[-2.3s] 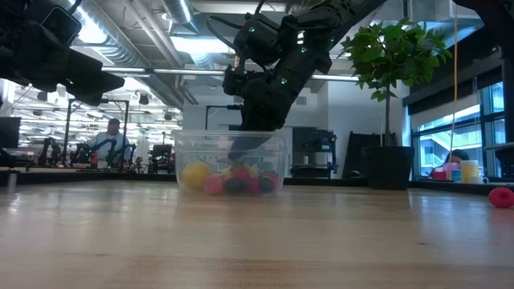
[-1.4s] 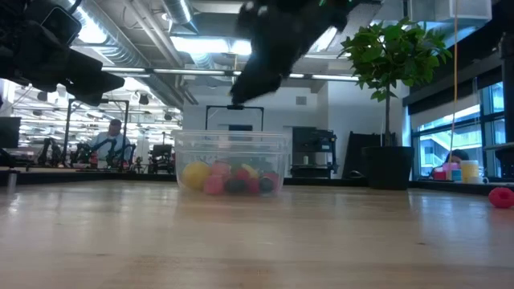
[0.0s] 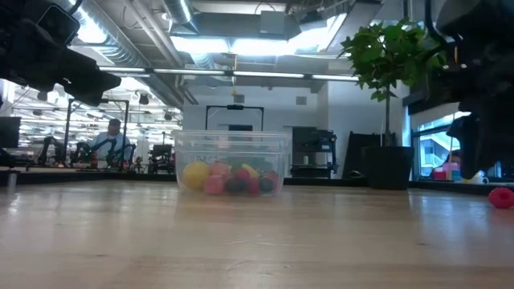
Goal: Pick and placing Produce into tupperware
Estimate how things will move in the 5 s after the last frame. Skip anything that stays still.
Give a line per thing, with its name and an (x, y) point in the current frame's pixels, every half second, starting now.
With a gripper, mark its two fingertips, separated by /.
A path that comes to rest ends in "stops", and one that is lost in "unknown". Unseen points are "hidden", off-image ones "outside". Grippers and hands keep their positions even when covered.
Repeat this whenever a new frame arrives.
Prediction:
red raspberry: (501, 197) (501, 197) (501, 197) (486, 185) (468, 170) (449, 154) (365, 65) (298, 4) (274, 22) (252, 74) (252, 132)
robot's right gripper: (484, 169)/(467, 177) (488, 172)/(465, 173) (509, 186)/(482, 182) outside/(490, 203) outside/(501, 207) (482, 186)/(469, 186) (339, 23)/(331, 33) outside/(290, 4) (266, 10)/(267, 17) (241, 90)/(242, 93) (247, 155)/(247, 155)

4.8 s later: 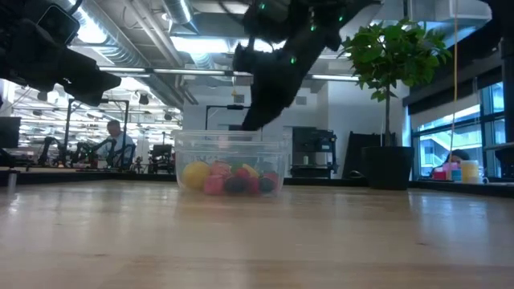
red raspberry: (251, 124) (253, 144) (252, 163) (252, 175) (255, 178) stops
robot's left gripper: (119, 82)/(95, 67) (119, 82)/(95, 67) (119, 82)/(95, 67) (119, 82)/(95, 67) (126, 64)/(105, 49) (143, 74)/(132, 63) (148, 76)/(139, 68) (142, 57)/(133, 47) (142, 63)/(133, 54) (141, 74)/(132, 65) (141, 74)/(132, 65)
robot's right gripper: (241, 134)/(241, 136) (253, 162)/(253, 162) (251, 160)/(250, 160) (239, 130)/(241, 133) (272, 19)/(271, 33) (337, 41)/(334, 51) (375, 53)/(372, 63) (393, 66)/(389, 75) (397, 85)/(394, 92) (394, 78)/(391, 88) (394, 78)/(391, 88)

